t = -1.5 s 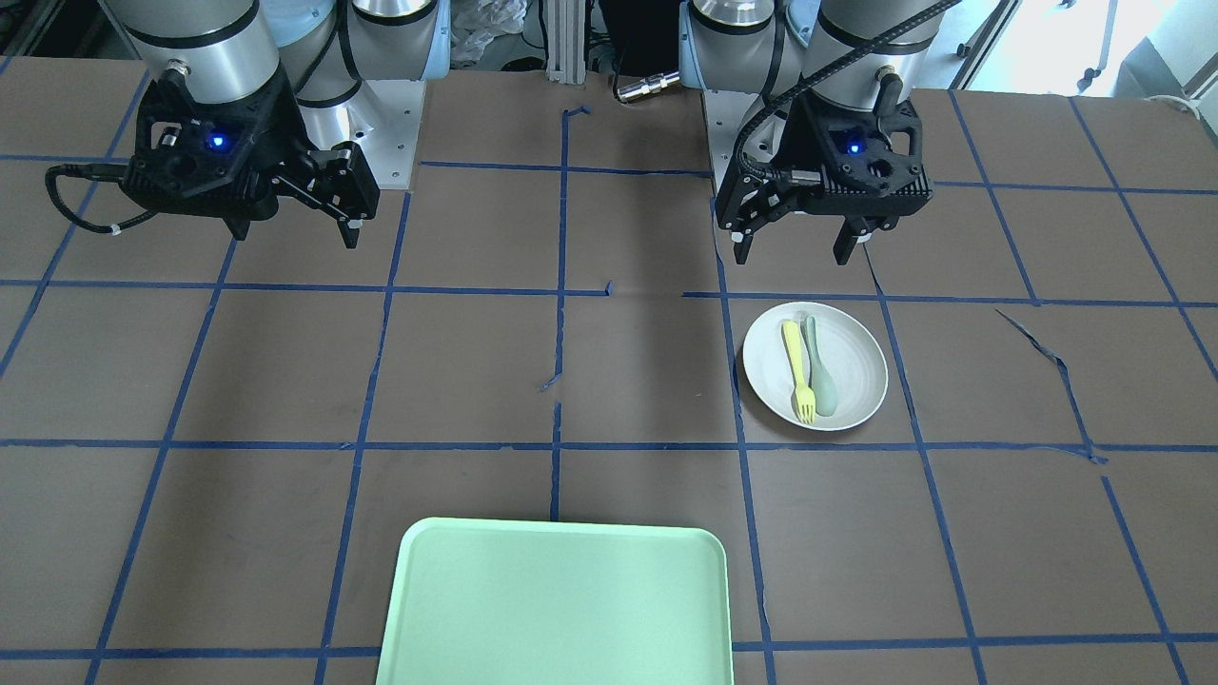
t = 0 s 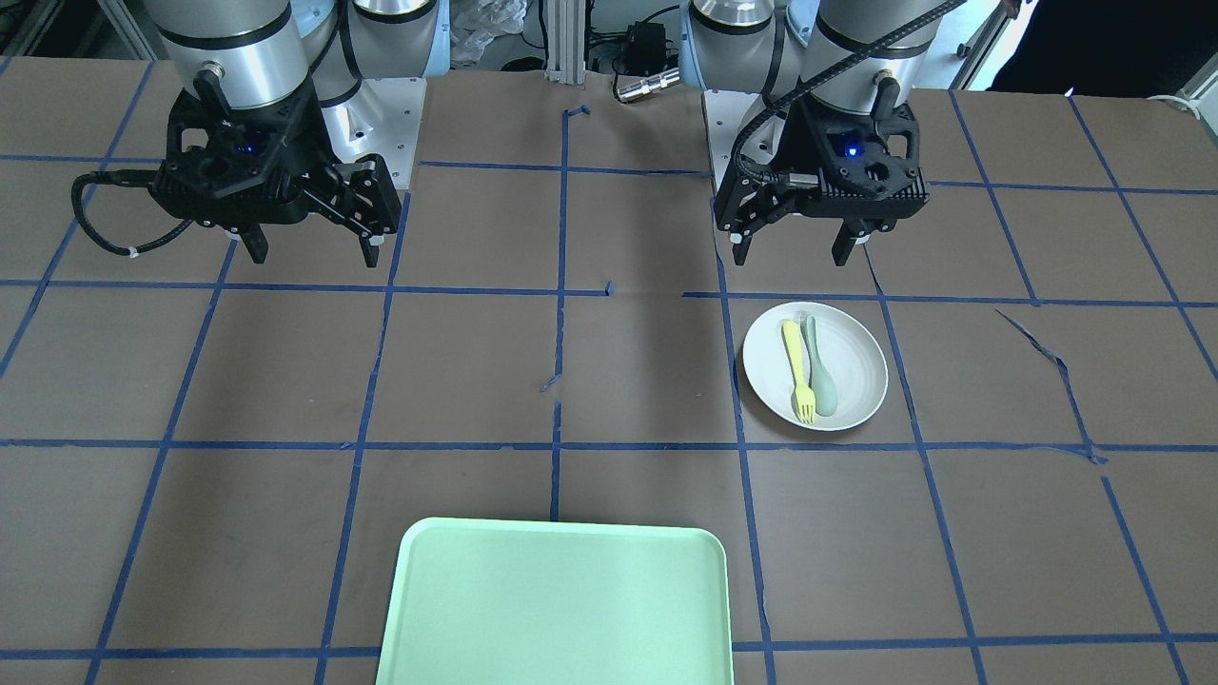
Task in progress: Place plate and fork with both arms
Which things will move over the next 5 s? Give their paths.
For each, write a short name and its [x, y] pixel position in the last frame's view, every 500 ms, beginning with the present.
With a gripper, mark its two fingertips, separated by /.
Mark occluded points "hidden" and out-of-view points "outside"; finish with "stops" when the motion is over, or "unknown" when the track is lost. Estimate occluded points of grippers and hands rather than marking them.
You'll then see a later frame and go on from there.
white round plate: [814, 365] [814, 365] [814, 365] [814, 365] [814, 365] [814, 365] [814, 366] [814, 368] [814, 376] [814, 396] [810, 423]
yellow fork: [797, 371] [797, 371] [797, 371] [797, 371] [797, 371] [797, 371] [797, 372] [797, 372] [797, 381] [797, 401] [792, 428]
pale green spoon: [818, 365] [818, 365] [818, 365] [818, 365] [818, 365] [818, 365] [818, 366] [818, 367] [819, 374] [820, 394] [814, 419]
robot's left gripper: [831, 261]/[740, 261] [831, 262]/[740, 261] [832, 269]/[742, 268] [886, 309]/[805, 308] [900, 327]/[832, 327] [889, 337]/[836, 339] [889, 359]/[845, 361] [885, 363]/[859, 365] [879, 366]/[875, 366] [882, 385]/[878, 386] [880, 406]/[877, 406]

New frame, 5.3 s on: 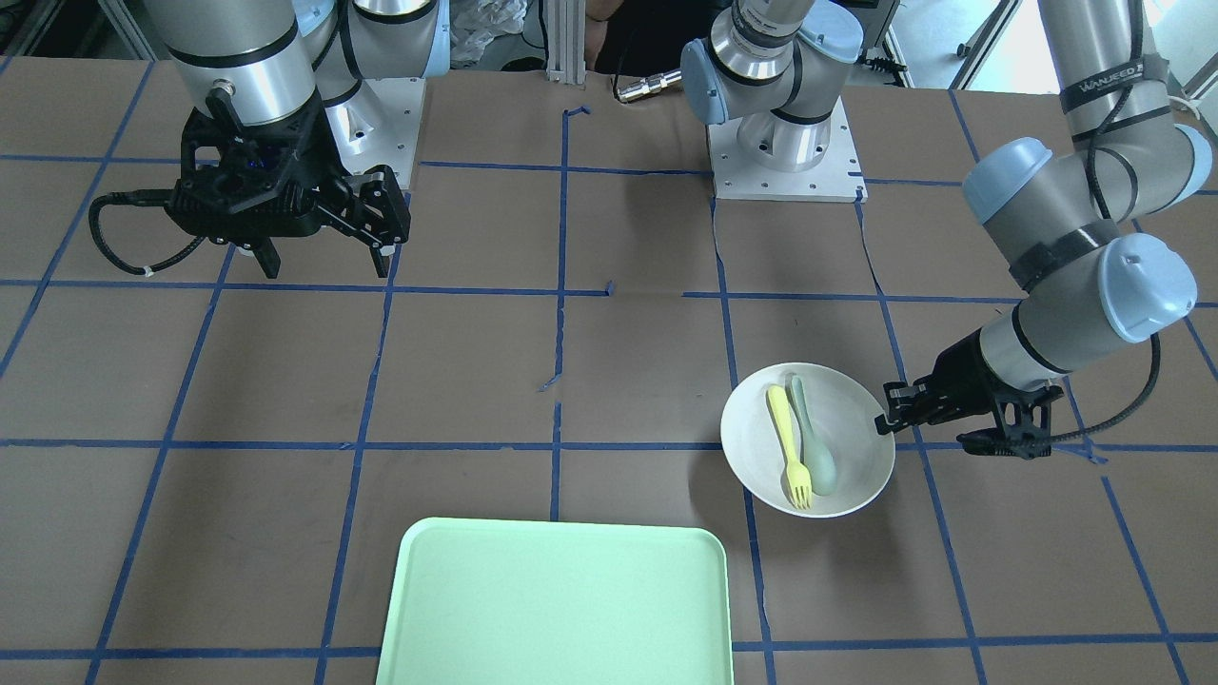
white round plate: [807, 440] [746, 508] [683, 577] [627, 627] [601, 630] [575, 632] [560, 635] stops
yellow fork: [788, 445] [726, 512] [662, 580] [606, 634] [582, 635] [557, 637] [544, 638] stops
pale green spoon: [811, 436] [751, 501] [689, 570] [633, 625] [608, 628] [582, 630] [569, 633] stops
robot's left gripper: [879, 429]/[876, 429] [844, 492]/[841, 492] [766, 569]/[763, 568] [705, 635]/[702, 635] [658, 641]/[655, 641] [650, 639]/[647, 639] [645, 638]/[632, 637] [684, 619]/[619, 613] [784, 503]/[707, 502] [824, 371]/[741, 371] [836, 279]/[747, 277]

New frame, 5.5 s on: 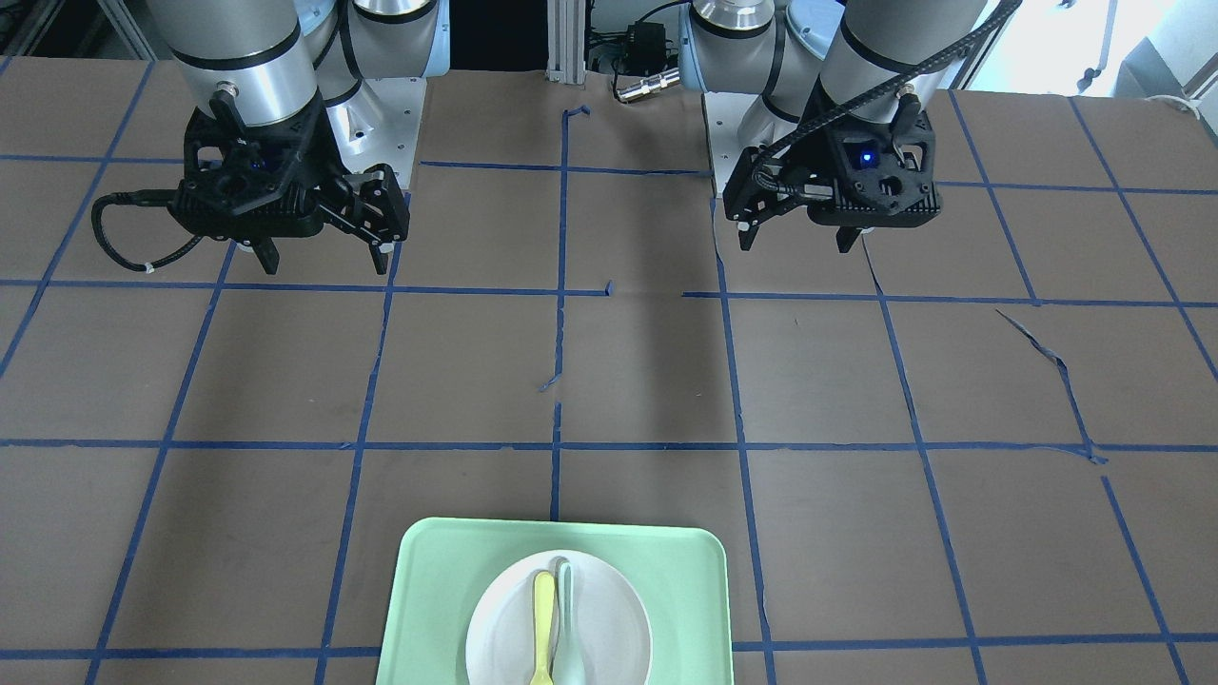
robot's right gripper: [381, 269]/[281, 268] [387, 281]/[287, 279] [404, 350]/[311, 342] [463, 470]/[370, 476] [540, 556]/[455, 558] [575, 603]/[496, 595] [566, 608]/[509, 602] [560, 613]/[519, 609] stops

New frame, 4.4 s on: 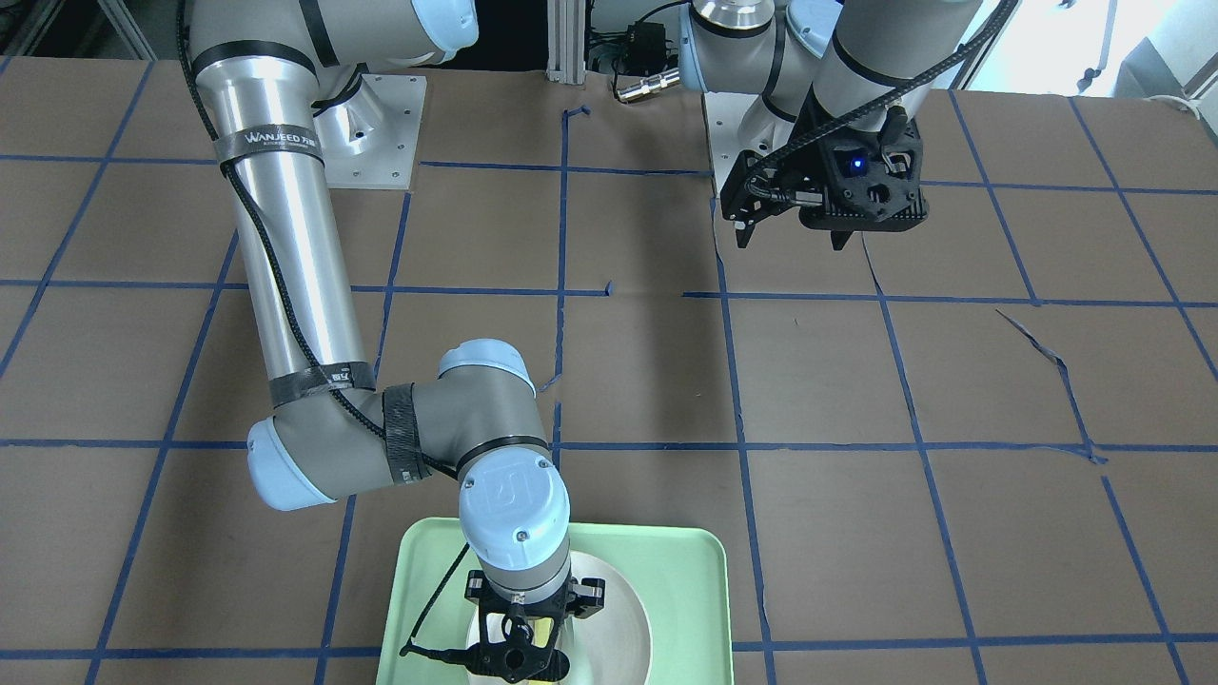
yellow fork: [542, 639] [542, 639] [542, 640] [541, 641] [528, 642] [500, 645] [477, 640] [455, 634] [442, 630] stops
robot's right gripper: [559, 614]/[523, 611] [558, 615]/[524, 612] [556, 617]/[525, 614] [552, 621]/[531, 618] [549, 619]/[531, 618] [521, 592]/[503, 592] [439, 595]/[421, 596] [443, 605]/[426, 606] [449, 604]/[431, 605] [454, 576]/[391, 580] [410, 429]/[316, 431]

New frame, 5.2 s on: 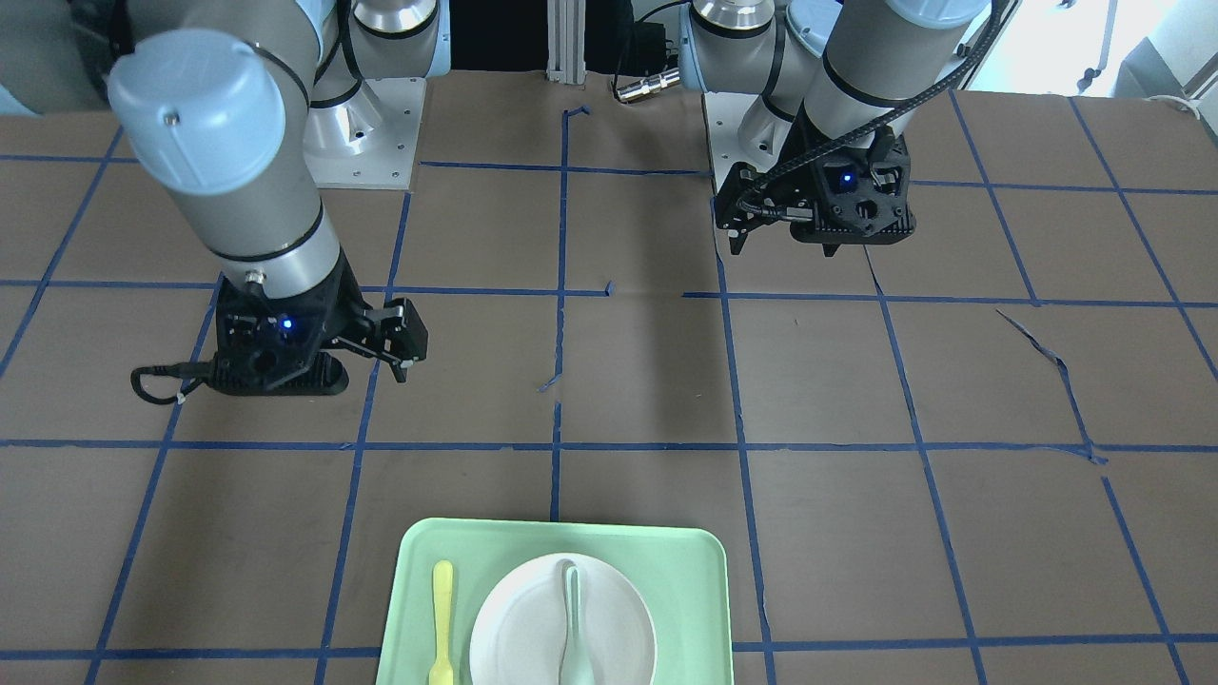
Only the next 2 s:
robot's right gripper: [401, 376]/[306, 377] [392, 287]/[296, 286] [380, 268]/[281, 266] stops

